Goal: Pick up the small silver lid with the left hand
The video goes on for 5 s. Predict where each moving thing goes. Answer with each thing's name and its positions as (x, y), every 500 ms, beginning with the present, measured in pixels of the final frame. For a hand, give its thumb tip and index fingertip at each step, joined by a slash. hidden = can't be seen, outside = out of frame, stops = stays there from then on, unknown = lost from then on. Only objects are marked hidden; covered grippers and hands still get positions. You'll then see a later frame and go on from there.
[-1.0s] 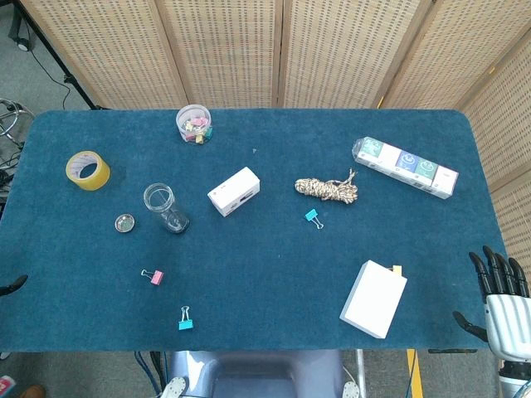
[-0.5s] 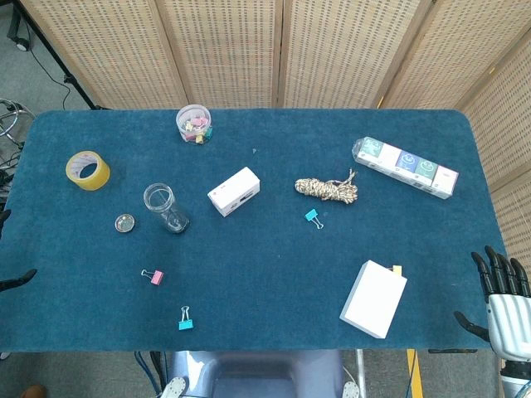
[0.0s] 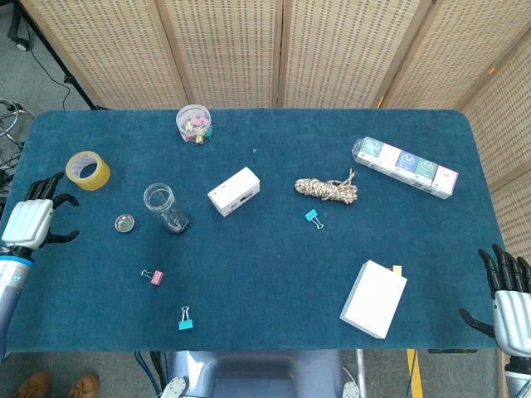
small silver lid: (124, 223) (124, 223) (124, 223) (124, 223) (124, 223) (123, 222) (119, 215) (124, 202) (146, 192) (153, 193) (158, 196)
left five-fingered robot hand: (78, 232)/(78, 205) (113, 221)/(114, 205) (121, 225)/(123, 215) (121, 224)/(122, 218) (119, 223)/(120, 219) (118, 222)/(119, 218) (114, 214)/(116, 211) (119, 202)/(121, 198) (142, 190)/(145, 186) (150, 190)/(152, 187) (155, 193)/(158, 183)
right five-fingered robot hand: (460, 310)/(480, 250) (461, 308)/(481, 249) (461, 308)/(481, 249) (461, 308)/(482, 248) (462, 308)/(483, 248) (462, 308)/(483, 248) (463, 308)/(484, 248) (464, 307)/(487, 248) (467, 307)/(490, 247) stops

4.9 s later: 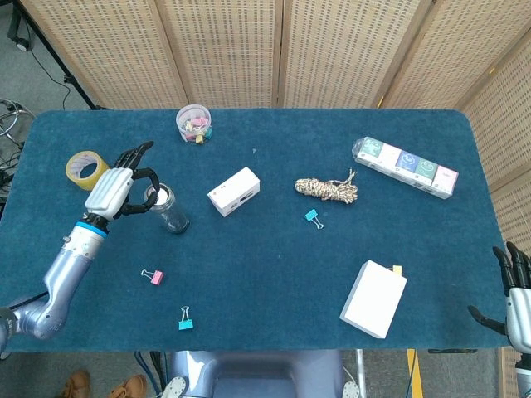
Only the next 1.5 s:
left five-fingered robot hand: (155, 193)/(158, 190) (153, 195)/(158, 156) (146, 193)/(150, 147) (93, 218)/(85, 166)

